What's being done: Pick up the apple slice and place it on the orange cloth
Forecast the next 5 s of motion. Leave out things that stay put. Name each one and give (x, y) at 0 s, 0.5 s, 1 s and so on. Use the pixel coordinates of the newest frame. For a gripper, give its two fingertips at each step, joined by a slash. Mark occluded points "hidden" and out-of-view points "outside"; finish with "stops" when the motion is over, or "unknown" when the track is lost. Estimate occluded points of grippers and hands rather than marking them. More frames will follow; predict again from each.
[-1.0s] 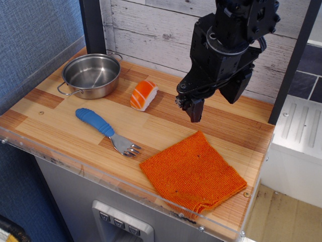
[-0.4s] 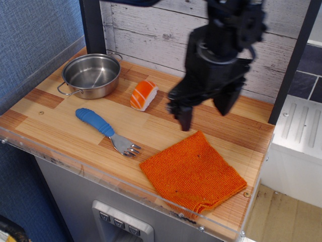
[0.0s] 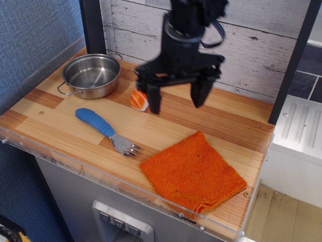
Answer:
orange and white salmon sushi toy: (144, 95) (144, 95) (144, 95) (144, 95) (144, 95) (141, 95) (145, 92) (159, 95) (173, 98) (186, 135) (191, 169)
black robot gripper: (155, 113)/(198, 106) (127, 95)/(168, 97) (116, 88)/(154, 93) (116, 90)/(152, 94) (123, 93)/(157, 96) (125, 103)/(153, 106) (133, 103)/(156, 105) (147, 106)/(171, 109) (161, 108)/(186, 113) (173, 144)/(199, 151) (178, 178)/(205, 186)

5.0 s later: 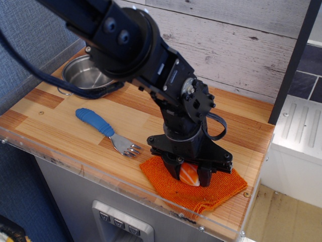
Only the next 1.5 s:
orange and white salmon sushi toy: (191, 169) (191, 167) (213, 167) (210, 167)
orange cloth: (193, 174) (184, 171) stops
black robot gripper: (178, 178)/(205, 186) (171, 170)/(212, 180) (189, 132)/(233, 141) (189, 106)/(238, 114)

